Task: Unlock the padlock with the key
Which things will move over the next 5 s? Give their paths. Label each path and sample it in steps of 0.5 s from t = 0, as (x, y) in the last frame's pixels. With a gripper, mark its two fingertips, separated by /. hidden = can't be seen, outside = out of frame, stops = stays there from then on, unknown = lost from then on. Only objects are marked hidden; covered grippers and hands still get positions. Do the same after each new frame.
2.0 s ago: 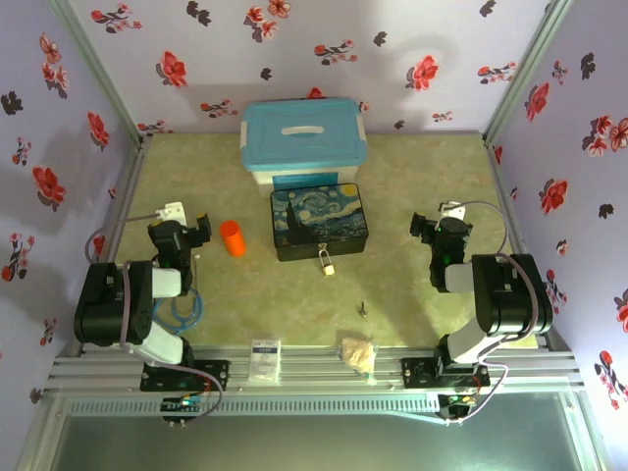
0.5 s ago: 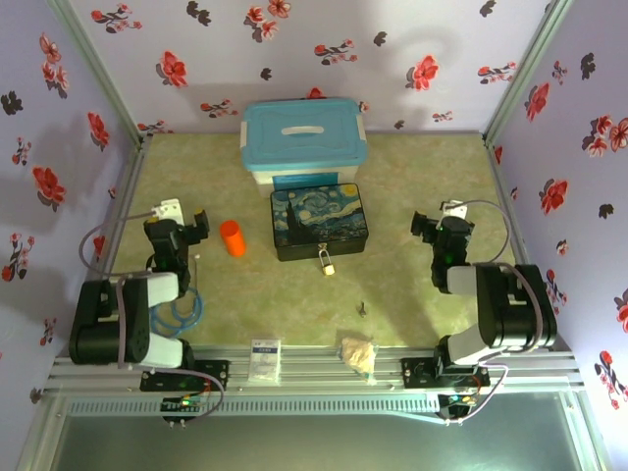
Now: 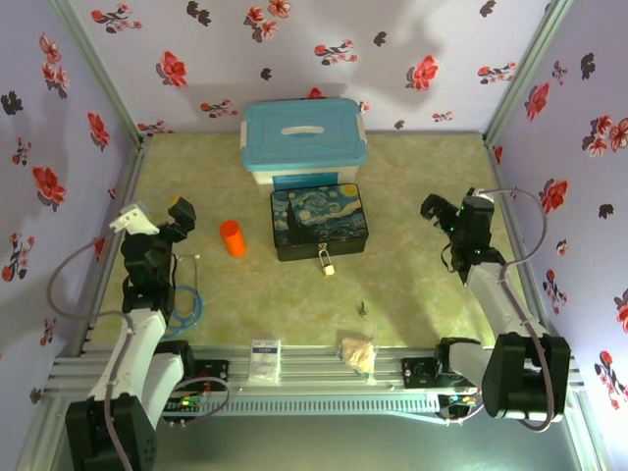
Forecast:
small metal key: (363, 309) (363, 309) hidden hidden hidden hidden (358, 295) (345, 292) (331, 292) (331, 290) (325, 285)
robot's left gripper: (150, 212)/(180, 197) (245, 245)/(273, 243) (282, 266)/(313, 268) (287, 264)/(317, 264) (288, 264)/(318, 264) (288, 266)/(317, 265) (289, 262)/(318, 266) (307, 266)/(327, 275) (326, 277)/(339, 284) (334, 281)/(335, 282) (331, 275)/(331, 275)
robot's right gripper: (433, 201)/(461, 219) (374, 271)/(396, 275) (358, 306)/(374, 306) (362, 309)/(371, 308) (360, 314)/(368, 313) (364, 311)/(364, 311) (362, 306)/(362, 306) (344, 300)/(344, 300) (332, 306)/(332, 306) (335, 300)/(335, 300) (327, 302)/(346, 282)

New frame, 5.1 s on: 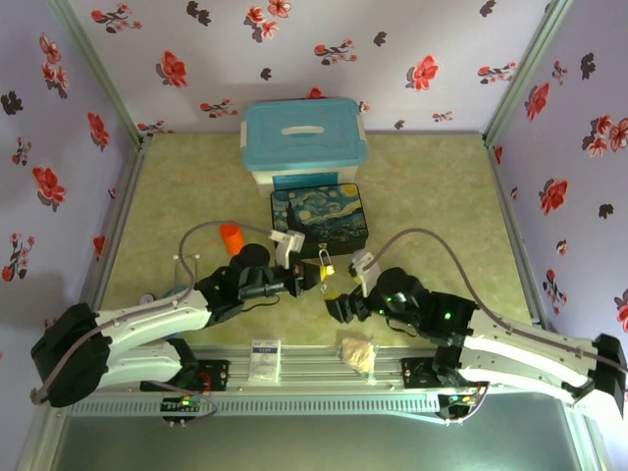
small metal key: (324, 285) (310, 255) (304, 240) (303, 238) (307, 239) (310, 239) (329, 247) (352, 256) (370, 263) (370, 265) (365, 269)
robot's left gripper: (326, 269)/(326, 269) (306, 236)/(306, 236) (299, 224)/(299, 224) (298, 222)/(298, 222) (298, 223)/(298, 223) (294, 224)/(297, 225) (300, 234)/(317, 235) (315, 265)/(334, 267) (316, 267)/(333, 267) (325, 266)/(334, 266) (328, 266)/(333, 266)
robot's right gripper: (327, 295)/(349, 275) (317, 253)/(328, 242) (313, 250)/(314, 239) (299, 246)/(300, 241) (303, 243)/(303, 242) (311, 245)/(311, 245) (350, 245)/(350, 245) (370, 262)/(370, 262) (372, 266)/(372, 266) (373, 270)/(373, 270) (367, 274)/(367, 274)

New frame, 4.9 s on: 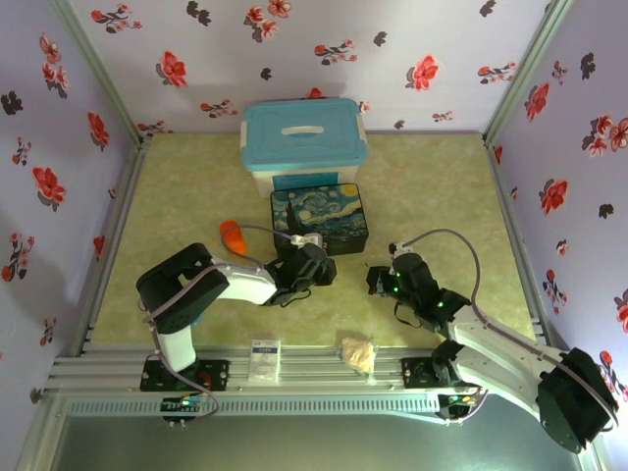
small metal key: (368, 267) (351, 280) (341, 275) (338, 271) (336, 268) (336, 267) (337, 265) (336, 262) (337, 260) (339, 261) (342, 260)
brass padlock: (326, 262) (323, 262) (323, 260) (324, 257) (326, 255) (326, 252) (326, 249) (325, 246) (326, 245) stops
robot's left gripper: (327, 266)/(333, 266) (327, 268)/(330, 267) (328, 266)/(330, 265) (330, 261)/(332, 260) (330, 258)/(332, 257) (330, 255)/(332, 253) (331, 252)/(333, 251) (332, 251)/(333, 250) (333, 251)/(334, 249) (334, 252)/(335, 250) (338, 253)/(339, 251)
robot's right gripper: (370, 271)/(370, 271) (353, 282)/(353, 282) (343, 279)/(343, 279) (340, 276)/(340, 276) (337, 271)/(337, 271) (338, 272)/(338, 272) (339, 268)/(339, 268) (339, 264)/(339, 264) (339, 264)/(339, 264) (340, 265)/(340, 265) (344, 267)/(344, 267)

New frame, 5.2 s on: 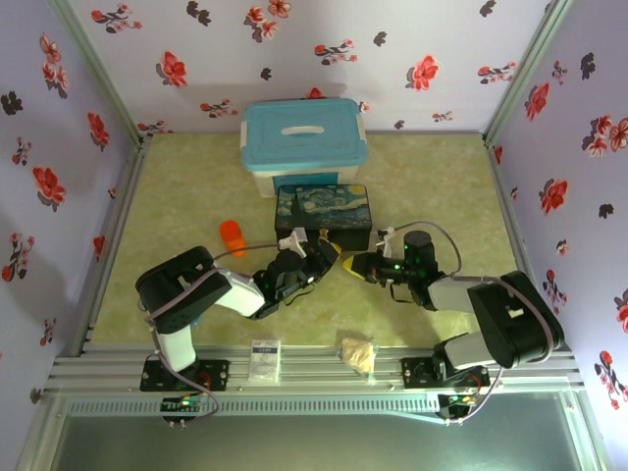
robot's right gripper: (345, 265)/(345, 265) (342, 258)/(342, 258) (342, 259)/(342, 259) (344, 261)/(344, 261) (344, 262)/(345, 262) (347, 258)/(347, 258) (344, 255)/(344, 255) (342, 247)/(342, 247) (344, 249)/(344, 250) (342, 258)/(344, 259) (352, 262)/(361, 266)

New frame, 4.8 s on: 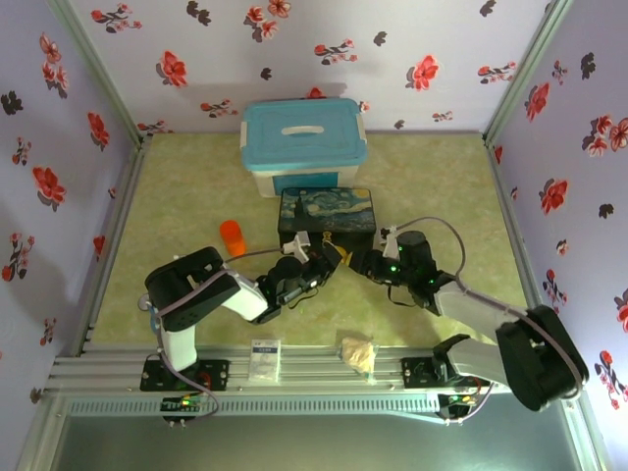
small metal key: (346, 260) (347, 272) (343, 276) (339, 281) (337, 280) (339, 277) (339, 278) (337, 283) (330, 285) hidden hidden
brass padlock: (336, 249) (339, 261) (335, 265) (331, 268) (328, 268) (330, 266) (328, 266) (326, 269) (322, 267) hidden hidden
robot's left gripper: (344, 254)/(345, 252) (346, 267)/(348, 265) (342, 272)/(343, 270) (340, 273)/(342, 271) (338, 272)/(339, 271) (337, 271)/(339, 269) (337, 271)/(338, 270) (333, 276)/(334, 275) (325, 276)/(327, 274) (316, 277)/(319, 276) (312, 273)/(316, 273)
robot's right gripper: (348, 259)/(355, 263) (354, 264)/(364, 266) (349, 280)/(359, 274) (343, 290)/(352, 281) (341, 280)/(341, 279) (338, 280)/(338, 280) (337, 281)/(343, 279) (352, 264)/(363, 263) (359, 263)/(371, 263) (363, 264)/(374, 264) (364, 265)/(375, 265)

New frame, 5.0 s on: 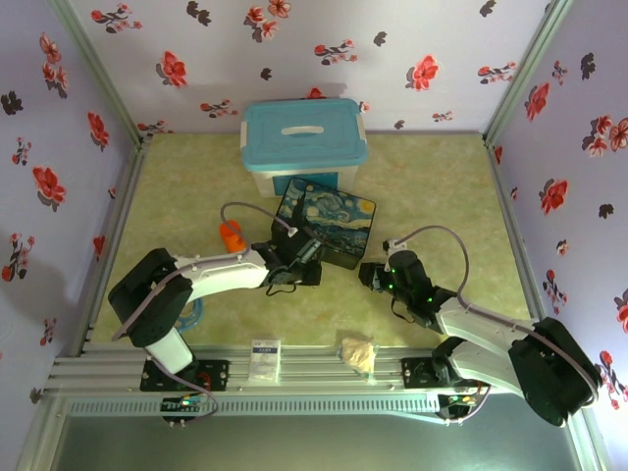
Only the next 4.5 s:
Starry Night tin box: (323, 224) (317, 227) (313, 229) stops
robot's left gripper: (312, 273)/(316, 273) (309, 277)/(314, 277) (299, 285)/(306, 286) (297, 280)/(305, 282) (298, 281)/(308, 284) (301, 283)/(312, 287) (280, 255)/(314, 257) (265, 253)/(296, 252) (264, 260)/(295, 258) (264, 262)/(294, 259)
robot's right gripper: (364, 265)/(375, 265) (363, 266)/(375, 266) (363, 268)/(374, 268) (362, 267)/(373, 268) (362, 267)/(373, 268) (361, 267)/(372, 266) (340, 272)/(367, 266) (310, 275)/(326, 271) (302, 279)/(318, 275) (300, 279)/(310, 276)

